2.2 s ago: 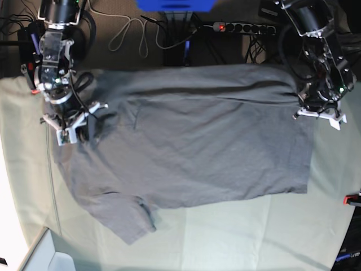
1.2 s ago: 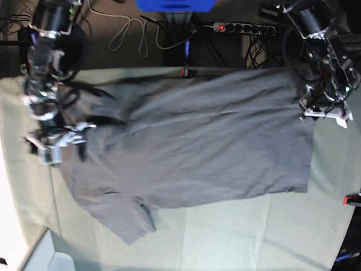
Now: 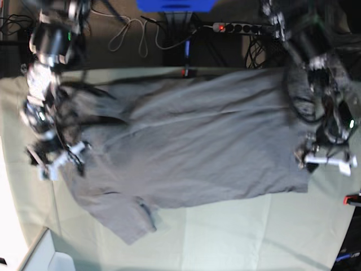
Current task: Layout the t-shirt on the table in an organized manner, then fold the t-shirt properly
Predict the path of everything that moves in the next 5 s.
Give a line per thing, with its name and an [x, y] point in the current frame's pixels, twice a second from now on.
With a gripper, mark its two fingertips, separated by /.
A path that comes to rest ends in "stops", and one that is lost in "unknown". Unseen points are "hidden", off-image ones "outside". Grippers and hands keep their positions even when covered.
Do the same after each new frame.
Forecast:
grey t-shirt: [182, 143] [182, 143] [182, 143] [182, 143] [181, 143] [180, 143] [180, 143] [179, 141] [177, 137] [174, 133] [173, 128]
robot's left gripper: [321, 139]/[302, 157] [305, 158]/[286, 174] [310, 157]/[291, 172] [303, 159]/[295, 164] [294, 163]/[293, 164] [294, 171]/[294, 171] [295, 170]/[294, 170] [294, 170]/[294, 170] [294, 171]/[294, 171] [294, 168]/[293, 168] [298, 153]/[298, 153]
robot's right gripper: [79, 171]/[54, 171] [71, 205]/[51, 200] [77, 181]/[56, 178] [77, 181]/[56, 178] [76, 182]/[54, 179] [76, 183]/[55, 179] [79, 179]/[61, 177] [73, 178]/[72, 178] [57, 168]/[56, 168] [45, 154]/[44, 154] [45, 133]/[44, 133]

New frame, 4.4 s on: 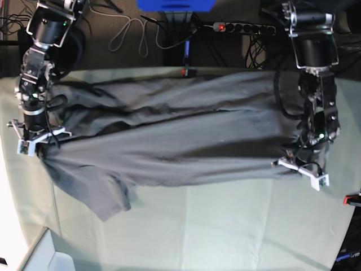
grey t-shirt: [175, 134] [173, 129] [171, 125] stops
robot's left gripper: [294, 169]/[293, 170] [299, 156]/[298, 156] [294, 133]/[294, 133] [298, 133]/[284, 140] [309, 153]/[297, 162] [295, 158]/[281, 166] [294, 158]/[290, 161] [293, 168]/[292, 169] stops
robot's right gripper: [45, 156]/[44, 156] [45, 136]/[44, 136] [46, 129]/[45, 129] [36, 137]/[22, 133] [41, 159]/[26, 155] [43, 170]/[28, 166] [41, 169]/[28, 165] [66, 164]/[52, 163] [77, 164]/[63, 165] [70, 167]/[69, 167] [61, 184]/[60, 185]

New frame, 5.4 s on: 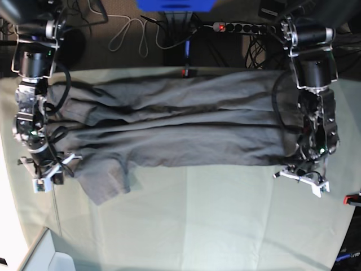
grey t-shirt: [171, 126] [171, 126] [171, 126] [172, 129] [174, 137] [177, 141] [176, 133] [175, 123] [176, 116] stops
robot's left gripper: [294, 174]/[293, 174] [293, 172]/[293, 173] [293, 172]/[293, 173] [296, 180]/[295, 181] [300, 196]/[299, 196] [313, 202]/[313, 202] [312, 185]/[311, 186] [310, 164]/[310, 164] [322, 129]/[322, 130] [312, 109]/[311, 109] [311, 101]/[311, 101]
robot's right gripper: [62, 182]/[60, 182] [69, 168]/[53, 169] [76, 164]/[70, 165] [55, 187]/[53, 187] [56, 211]/[55, 211] [58, 211]/[57, 211] [63, 184]/[62, 184] [58, 150]/[57, 150] [54, 133]/[52, 134] [55, 114]/[53, 114] [56, 109]/[55, 110]

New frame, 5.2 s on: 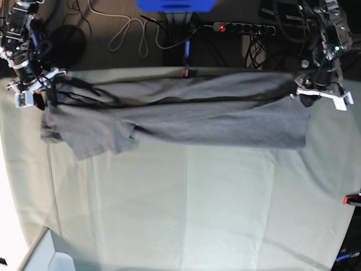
robot's left gripper: [312, 99]/[307, 103] [313, 96]/[301, 105] [313, 96]/[301, 105] [313, 97]/[301, 106] [314, 96]/[302, 105] [315, 96]/[303, 106] [317, 93]/[300, 106] [329, 101]/[313, 114] [312, 110]/[294, 121] [308, 111]/[297, 117] [301, 114]/[299, 115]
robot's right gripper: [57, 105]/[48, 107] [59, 143]/[42, 146] [93, 154]/[78, 158] [89, 148]/[81, 150] [79, 145]/[78, 146] [52, 120]/[50, 120] [65, 107]/[61, 108] [75, 97]/[58, 100] [75, 96]/[58, 99] [75, 96]/[58, 99] [73, 101]/[56, 104]

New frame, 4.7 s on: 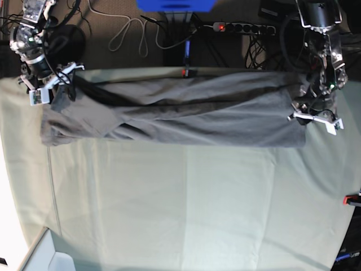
grey t-shirt: [176, 111] [175, 110] [169, 111] [147, 112] [144, 111] stops
robot's left gripper: [306, 112]/[297, 117] [297, 111]/[295, 112] [281, 136]/[279, 137] [179, 121]/[176, 121] [153, 131]/[150, 131] [136, 126]/[134, 125] [146, 138]/[121, 129] [259, 140]/[248, 143] [308, 132]/[299, 138] [326, 128]/[318, 135] [359, 117]/[353, 125]
robot's right gripper: [74, 99]/[57, 102] [73, 100]/[56, 104] [74, 101]/[56, 104] [59, 109]/[41, 111] [57, 107]/[40, 108] [57, 107]/[40, 108] [57, 107]/[39, 109] [44, 119]/[22, 119] [62, 117]/[42, 116] [65, 112]/[61, 112] [60, 136]/[58, 136]

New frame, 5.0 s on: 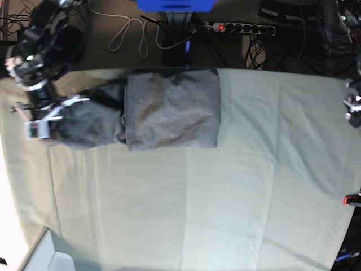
grey t-shirt: [143, 112] [165, 115] [173, 113] [177, 110] [179, 108] [179, 108] [179, 108] [180, 107] [181, 106] [185, 106] [188, 106]
robot's left gripper: [359, 117]/[353, 125] outside outside outside [359, 118]/[353, 127] [252, 130]/[232, 136] [215, 110]/[194, 112] [198, 99]/[197, 99] [203, 88]/[202, 88] [240, 79]/[239, 79] [238, 82]/[237, 83]
robot's right gripper: [60, 136]/[58, 136] [158, 127]/[155, 129] [214, 118]/[212, 120] [225, 102]/[210, 119] [212, 93]/[197, 107] [158, 121]/[140, 133] [116, 124]/[97, 131] [116, 125]/[97, 132] [116, 125]/[97, 132] [117, 125]/[98, 132] [143, 119]/[124, 129]

